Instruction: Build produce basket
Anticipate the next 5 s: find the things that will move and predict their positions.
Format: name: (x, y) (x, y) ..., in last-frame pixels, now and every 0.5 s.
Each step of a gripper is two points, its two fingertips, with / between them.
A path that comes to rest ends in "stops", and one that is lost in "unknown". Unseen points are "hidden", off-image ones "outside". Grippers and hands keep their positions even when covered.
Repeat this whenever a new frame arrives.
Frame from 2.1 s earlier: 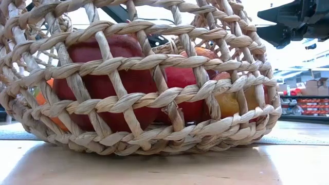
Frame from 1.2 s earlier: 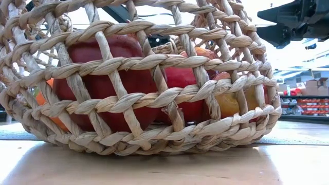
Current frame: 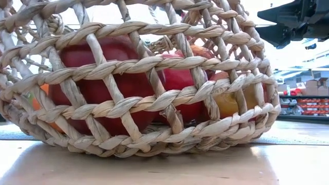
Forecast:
purple grape bunch: (179, 7) hidden hidden hidden hidden hidden hidden hidden hidden (95, 30) (56, 70)
robot's left gripper: (181, 16)/(181, 16) outside outside outside outside outside outside outside outside outside (129, 10)/(118, 4)

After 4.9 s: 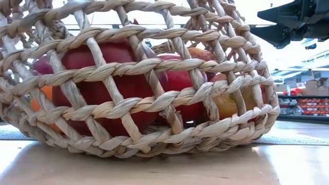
woven basket: (133, 72) (135, 71) (136, 70) (136, 70) (136, 70) (138, 67) (127, 64) (123, 63) (124, 64) (121, 65) (119, 67)
purple grape bunch: (56, 70) (58, 68) (58, 67) (58, 67) (58, 67) (64, 64) hidden hidden hidden hidden hidden
robot's left gripper: (125, 8)/(116, 3) (129, 7)/outside outside (118, 15)/(117, 12) (114, 13)/(111, 14) outside outside (127, 8)/(127, 8) (132, 18)/(132, 18) (129, 30)/(127, 31) (145, 19)/(145, 19)

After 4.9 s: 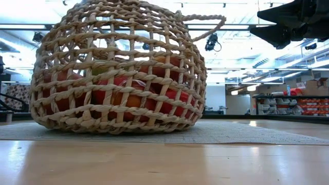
robot's left gripper: (143, 26)/(143, 27) outside outside outside outside (83, 9)/(83, 9) (85, 18)/(85, 18) (86, 30)/(86, 30) (82, 31)/(82, 31) (80, 30)/(79, 30) (80, 31)/(79, 29)
robot's right gripper: (256, 17)/(249, 31) (256, 17)/(249, 31) (256, 17)/(249, 31) (256, 17)/(249, 31) (256, 17)/(249, 31) (257, 6)/(250, 24) (254, 16)/(250, 29) (269, 16)/(256, 30) (268, 31)/(256, 42) stops

